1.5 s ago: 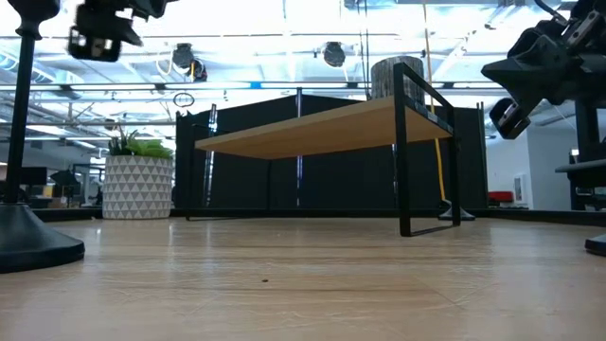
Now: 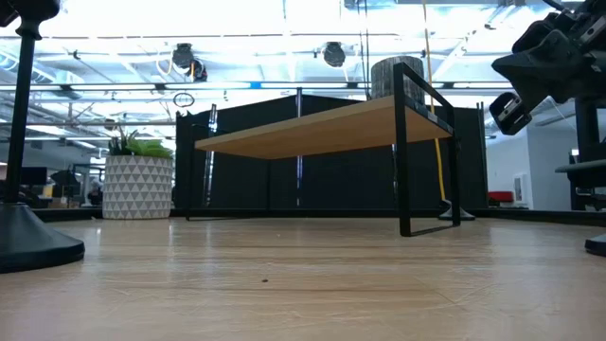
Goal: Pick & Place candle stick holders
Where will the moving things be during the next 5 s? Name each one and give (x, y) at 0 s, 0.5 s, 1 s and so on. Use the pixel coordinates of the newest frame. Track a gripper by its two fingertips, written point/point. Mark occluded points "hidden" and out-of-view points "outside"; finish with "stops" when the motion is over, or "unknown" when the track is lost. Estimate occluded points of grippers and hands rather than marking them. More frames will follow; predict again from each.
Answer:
gray can with orange label: hidden hidden hidden hidden hidden hidden hidden (92, 31) (178, 35) (273, 41) (324, 45)
robot's left gripper: outside outside outside outside outside outside outside (40, 20)/(40, 20) (161, 30)/(161, 30) (259, 36)/(259, 36) (309, 54)/(309, 54)
robot's right gripper: (491, 92)/(491, 92) (491, 91)/(491, 91) (491, 91)/(491, 91) (490, 89)/(490, 89) (489, 85)/(489, 85) (489, 85)/(489, 85) (489, 84)/(489, 84) (488, 75)/(488, 75) (488, 67)/(488, 67) stops

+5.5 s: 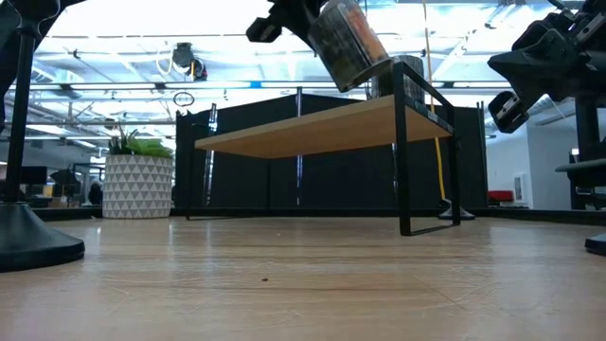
gray can with orange label: (350, 46) (356, 62) (358, 66) (358, 70) (359, 73) (359, 74) (359, 75) (362, 75) stops
robot's left gripper: (322, 52)/(322, 52) (328, 68)/(328, 68) (334, 68)/(336, 67) (335, 69)/(337, 67) (337, 71)/(350, 60) (284, 44)/(296, 35) (311, 71)/(316, 68) (331, 70)/(331, 69) (282, 57)/(285, 54) (230, 14)/(232, 11) (205, 30)/(207, 27)
robot's right gripper: (488, 64)/(488, 64) (488, 64)/(488, 64) (488, 64)/(488, 64) (488, 64)/(488, 64) (488, 64)/(488, 64) (488, 64)/(488, 64) (488, 64)/(488, 64) (488, 64)/(488, 64) (488, 62)/(488, 62) (490, 35)/(490, 35) (500, 8)/(500, 8)

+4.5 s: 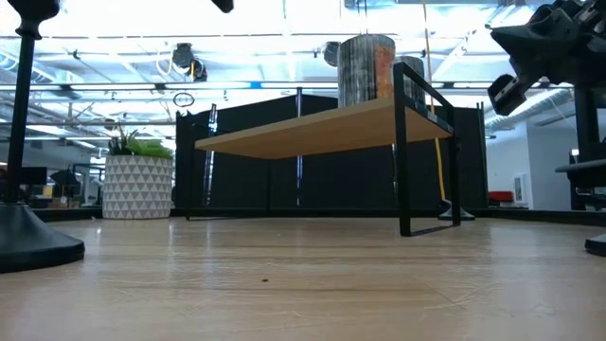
robot's left gripper: (230, 14)/(232, 11) (205, 30)/(207, 27) (180, 62)/(182, 59) (161, 76)/(163, 72) (146, 93)/(147, 90) (147, 90)/(147, 87) stops
robot's right gripper: (490, 35)/(490, 35) (500, 8)/(500, 8) (521, 2)/(521, 2) outside outside outside outside outside outside outside outside

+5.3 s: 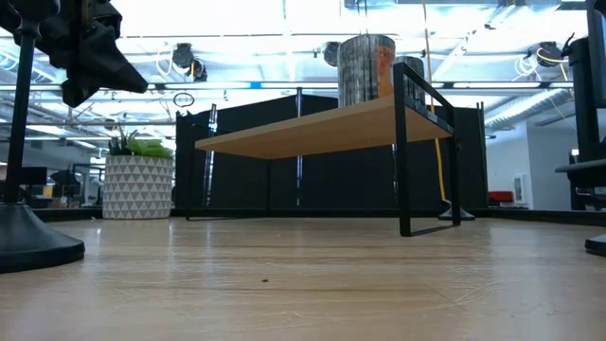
robot's left gripper: (147, 89)/(148, 86) (146, 92)/(147, 88) (145, 92)/(146, 88) (145, 92)/(146, 88) (145, 92)/(146, 88) (143, 91)/(144, 87) (145, 94)/(146, 90) (167, 102)/(169, 90) (199, 79)/(201, 61) (208, 61)/(209, 37) (212, 44)/(212, 17)

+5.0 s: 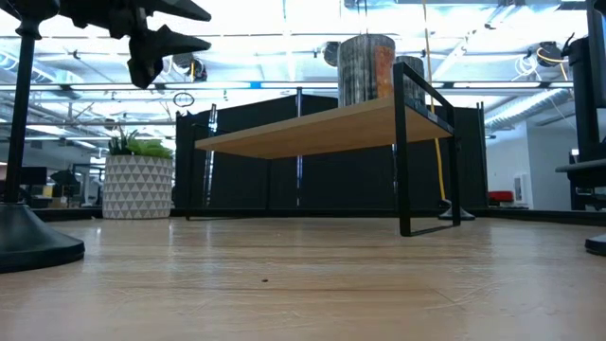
red and white can: hidden hidden (338, 58) (338, 75) (338, 93) (337, 93) (343, 96) stops
robot's left gripper: (212, 44)/(212, 17) (211, 49)/(210, 22) (200, 75)/(202, 50) (199, 77)/(201, 53) (196, 83)/(198, 60) stops
robot's right gripper: outside outside (364, 38)/(364, 38) (351, 74)/(351, 74) (351, 86)/(351, 86) (351, 84)/(351, 84) (351, 83)/(351, 84) (344, 38)/(345, 40) outside (436, 5)/(436, 5) (436, 43)/(436, 43)

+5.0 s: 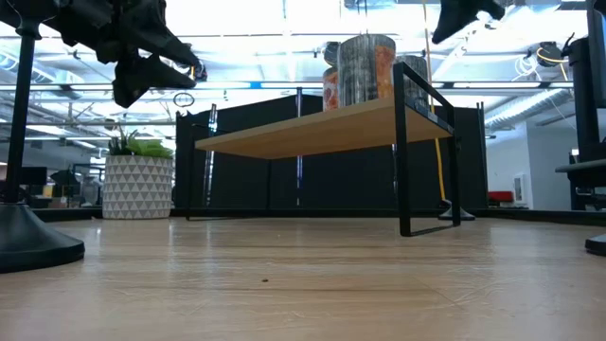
black candlestick holder: (455, 182) (455, 182) (455, 182) (455, 182) (455, 182) (455, 182) (451, 177) (445, 156) (439, 135) (383, 71) (326, 44)
robot's left gripper: (197, 85)/(199, 63) (201, 77)/(202, 59) (185, 60)/(185, 43) (178, 59)/(178, 42) (178, 60)/(178, 42) (178, 61)/(177, 44) (177, 61)/(177, 44) (177, 61)/(177, 44) (178, 61)/(177, 44) (183, 49)/(183, 32) outside
robot's right gripper: (436, 43)/(436, 43) (434, 84)/(436, 84) (433, 113)/(442, 115) (448, 124)/(459, 125) (455, 135)/(466, 135) (448, 144)/(459, 145) (452, 157)/(456, 158) (452, 151)/(453, 151) (446, 108)/(446, 109) (409, 47)/(409, 47) (364, 7)/(364, 7)

